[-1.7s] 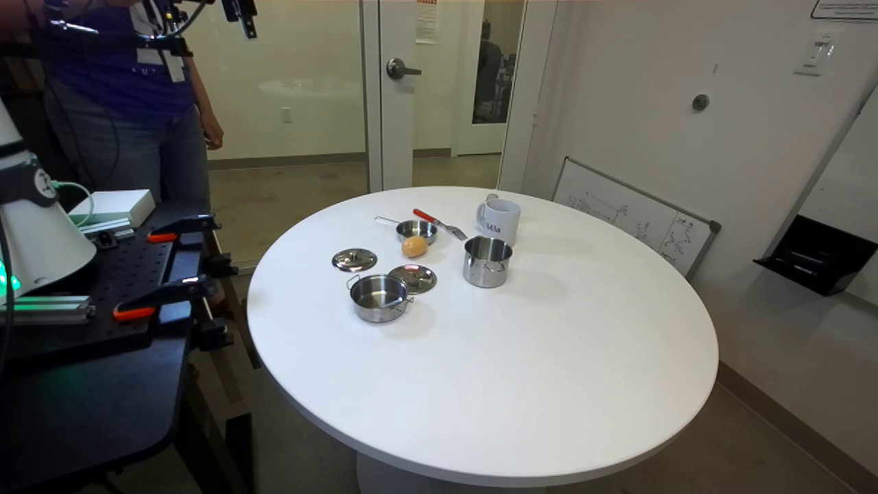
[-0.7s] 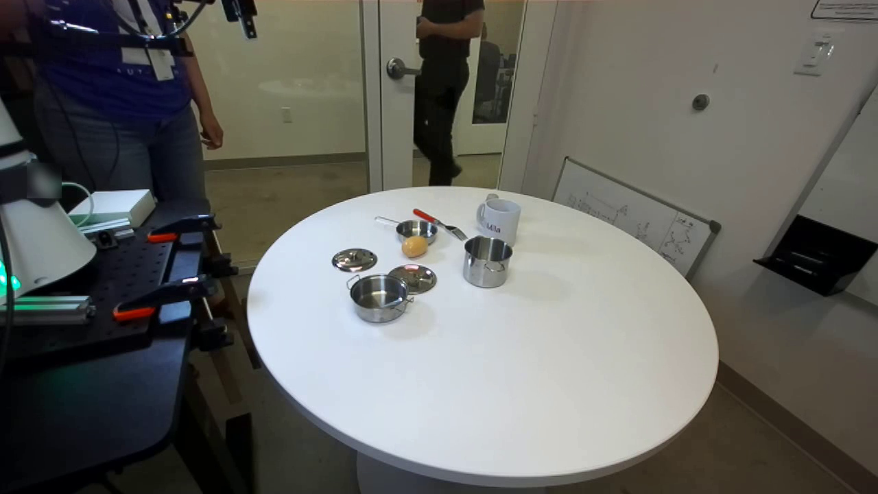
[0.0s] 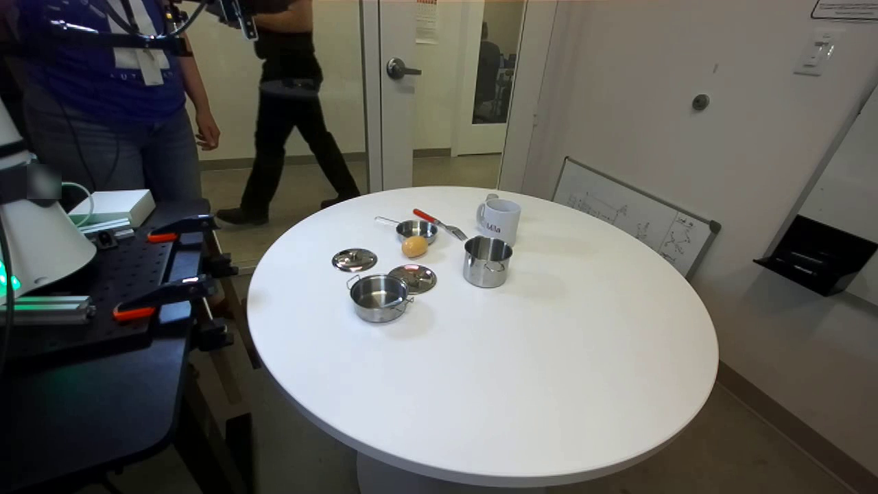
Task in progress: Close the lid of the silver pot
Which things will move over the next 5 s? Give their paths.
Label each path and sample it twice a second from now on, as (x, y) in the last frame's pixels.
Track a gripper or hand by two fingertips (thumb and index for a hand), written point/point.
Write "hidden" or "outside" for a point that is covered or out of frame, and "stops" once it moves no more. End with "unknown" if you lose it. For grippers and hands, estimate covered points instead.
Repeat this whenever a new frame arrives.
silver pot lid: (354, 259) (354, 259) (354, 259) (354, 259) (354, 259) (354, 259) (354, 259) (354, 259) (355, 259) (358, 252) (362, 239)
hand on the left: outside (144, 3)/(157, 13) (156, 5)/(170, 16) outside (132, 37)/(158, 58) (138, 52)/(166, 68) (135, 63)/(164, 80) (128, 62)/(157, 77) (121, 57)/(151, 69) outside outside
gripper: (254, 41)/(237, 24) (270, 68)/(252, 53) (308, 128)/(291, 116) (308, 136)/(293, 124) (330, 180)/(325, 166) (343, 222)/(341, 203) (352, 248)/(350, 228) (353, 262)/(353, 242) (356, 267)/(358, 251) (359, 256)/(361, 251) (359, 253)/(361, 250)

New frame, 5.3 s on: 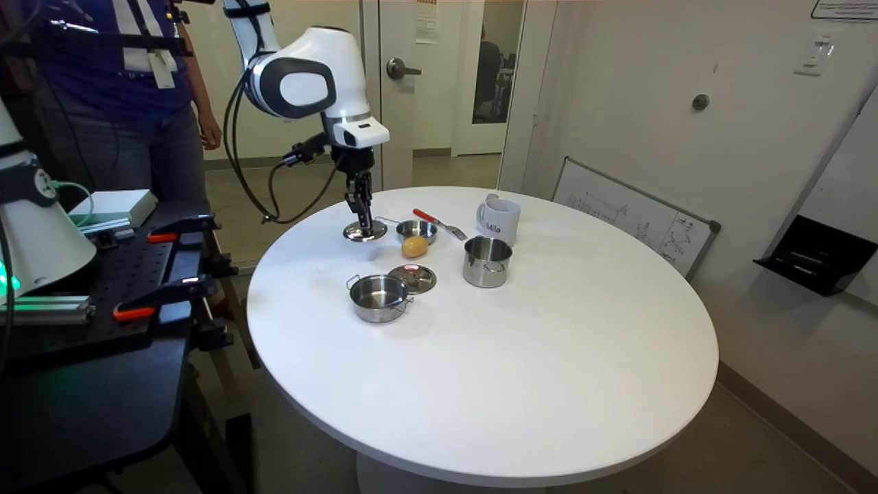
silver pot lid: (365, 231) (371, 215) (381, 214) (381, 219) (371, 239) (362, 258) (364, 254) (371, 242) (383, 243) (426, 226) (447, 219)
hand on the left: outside outside outside (118, 0)/(137, 4) (121, 9)/(141, 15) (123, 19)/(145, 28) (122, 20)/(148, 32) (122, 20)/(148, 31) (144, 9)/(165, 20) (151, 2)/(171, 9) outside
gripper: (367, 229)/(368, 225) (368, 201)/(369, 198) (386, 209)/(387, 206) (386, 210)/(387, 207) (370, 240)/(373, 236) (364, 256)/(367, 251) (369, 249)/(371, 244) (374, 236)/(376, 232) (383, 237)/(385, 234) (433, 220)/(434, 218) (441, 216)/(441, 213)

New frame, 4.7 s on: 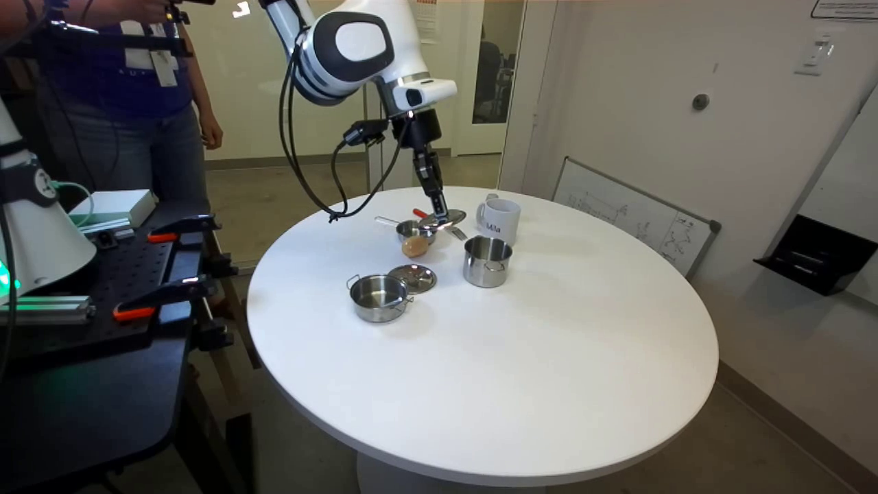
silver pot lid: (442, 220) (450, 218) (460, 217) (475, 213) (490, 225) (489, 235) (488, 242) stops
gripper: (442, 215)/(443, 212) (441, 216)/(442, 213) (461, 211)/(461, 208) (477, 205)/(476, 202) (493, 221)/(493, 218) (493, 226)/(493, 223) (489, 241)/(489, 238) (491, 243)/(491, 239) (493, 244)/(492, 239) (495, 246)/(493, 231) (519, 209)/(515, 194)

